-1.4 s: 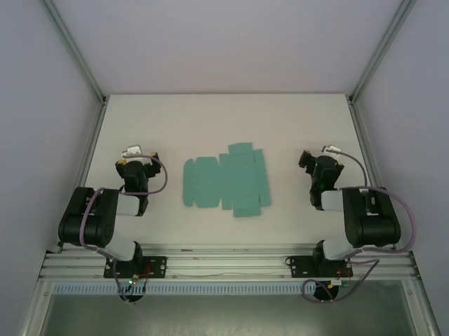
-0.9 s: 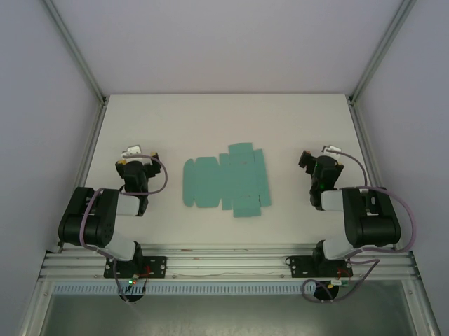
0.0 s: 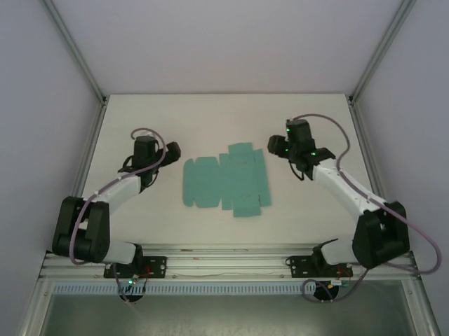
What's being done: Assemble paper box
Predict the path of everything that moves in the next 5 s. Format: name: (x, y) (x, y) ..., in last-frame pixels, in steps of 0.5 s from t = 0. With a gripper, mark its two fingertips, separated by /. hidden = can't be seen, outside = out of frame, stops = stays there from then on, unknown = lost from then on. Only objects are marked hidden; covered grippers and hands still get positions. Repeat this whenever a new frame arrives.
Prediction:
teal paper box: (227, 181) (227, 178) (227, 175) (227, 165) (228, 144) (230, 127) (233, 134) (235, 154) (232, 177) stops
left gripper: (175, 146)/(178, 151) (183, 153)/(184, 158) (191, 161)/(191, 165) (198, 159)/(196, 162) (199, 140)/(197, 144) (197, 128)/(195, 132) (192, 130)/(192, 135) (190, 134)/(193, 141) (208, 135)/(209, 141) (222, 131)/(223, 138) (228, 133)/(227, 140)
right gripper: (272, 141)/(270, 148) (266, 151)/(265, 156) (260, 160)/(260, 165) (258, 159)/(259, 164) (264, 146)/(265, 151) (268, 138)/(269, 142) (267, 140)/(269, 144) (262, 152)/(264, 155) (250, 161)/(252, 165) (247, 162)/(249, 165) (246, 161)/(248, 165)

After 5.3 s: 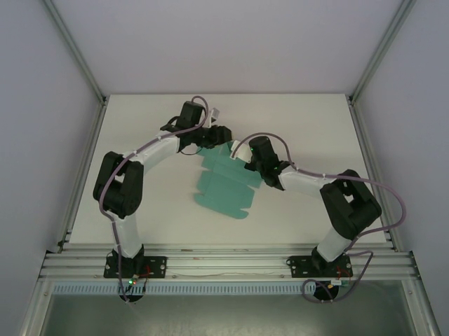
teal paper box: (229, 176) (228, 174) (227, 172) (226, 169) (226, 168) (231, 174) (232, 174) (233, 175) (235, 176) (235, 164) (232, 161)
left gripper: (229, 136)/(227, 142) (228, 136)/(225, 142) (227, 136)/(224, 141) (208, 143)/(207, 148) (194, 147)/(195, 153) (199, 146)/(199, 152) (197, 147)/(198, 153) (198, 149)/(199, 155) (198, 149)/(198, 155) (199, 148)/(200, 153) (200, 144)/(201, 150)
right gripper: (246, 161)/(248, 165) (245, 161)/(247, 165) (244, 161)/(246, 165) (246, 159)/(248, 163) (248, 158)/(250, 161) (249, 157)/(251, 161) (253, 153)/(256, 157) (257, 156)/(261, 161) (259, 155)/(262, 159) (257, 145)/(260, 149) (254, 143)/(256, 147)

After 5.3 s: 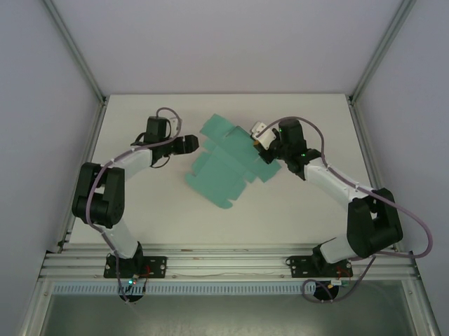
teal paper box: (232, 161) (232, 162) (232, 164) (232, 165) (238, 165) (239, 165) (239, 163) (240, 164) (241, 167) stops
left gripper: (196, 141)/(197, 146) (204, 144)/(204, 149) (212, 148)/(210, 152) (218, 151)/(215, 154) (204, 146)/(204, 152) (194, 137)/(195, 143) (198, 134)/(199, 139) (211, 145)/(210, 149) (219, 153)/(218, 156) (222, 154)/(221, 158) (225, 156)/(224, 159)
right gripper: (253, 143)/(256, 147) (252, 143)/(255, 147) (251, 143)/(254, 148) (250, 144)/(253, 148) (247, 147)/(248, 151) (244, 143)/(245, 147) (243, 140)/(244, 144) (244, 140)/(246, 144) (245, 142)/(246, 146) stops

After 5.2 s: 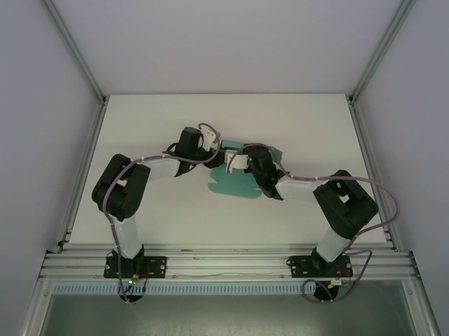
teal paper box: (243, 167) (241, 167) (239, 167) (238, 174) (237, 180) (237, 184) (238, 180) (239, 175) (234, 165) (233, 160) (233, 158)
left gripper: (227, 156)/(224, 160) (227, 155)/(225, 159) (228, 154)/(226, 158) (229, 158)/(226, 162) (229, 163)/(226, 166) (230, 166)/(227, 169) (230, 163)/(228, 166) (231, 161)/(228, 163) (226, 151)/(223, 155) (226, 146)/(224, 149) (228, 143)/(226, 146)
right gripper: (245, 146)/(246, 150) (244, 146)/(246, 150) (244, 146)/(246, 150) (242, 147)/(244, 152) (239, 147)/(242, 153) (238, 147)/(241, 154) (242, 146)/(245, 153) (247, 145)/(249, 152) (258, 148)/(260, 154) (259, 152)/(262, 159) (259, 151)/(263, 160)

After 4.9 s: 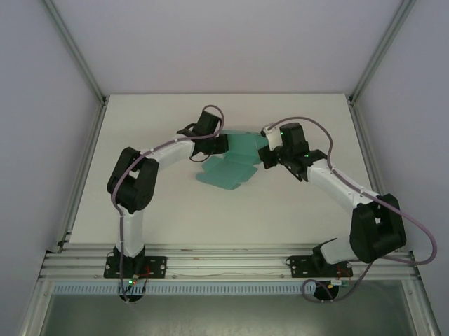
left gripper: (228, 143)/(226, 146) (227, 143)/(225, 147) (220, 143)/(217, 147) stops
right gripper: (259, 150)/(263, 160) (258, 153)/(262, 162) (256, 147)/(259, 154) (253, 134)/(256, 144) (246, 134)/(249, 143) (248, 128)/(249, 139) (260, 147)/(262, 157) (255, 152)/(258, 162) (248, 145)/(250, 154) (261, 145)/(263, 154) (263, 147)/(265, 153)

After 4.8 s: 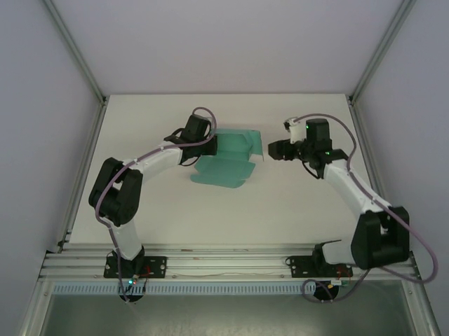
teal paper box: (228, 157) (226, 156) (226, 154) (228, 151) (230, 150) (231, 150) (240, 149) (239, 151) (233, 157) (226, 177) (218, 189)
left gripper: (217, 145)/(215, 148) (217, 144)/(214, 147) (216, 143)/(214, 146) (216, 142)/(214, 145) (217, 143)/(215, 146) (218, 144)/(216, 146) (224, 143)/(221, 146) (222, 143)/(220, 146) (219, 147)/(216, 149) (214, 166)/(210, 166) (208, 181)/(201, 179)
right gripper: (269, 147)/(271, 153) (252, 146)/(255, 153) (243, 143)/(246, 149) (239, 138)/(242, 144) (240, 136)/(243, 142) (241, 134)/(244, 141) (239, 135)/(242, 141) (245, 133)/(248, 141) (245, 129)/(247, 139) (260, 136)/(261, 144) (263, 146)/(263, 154)

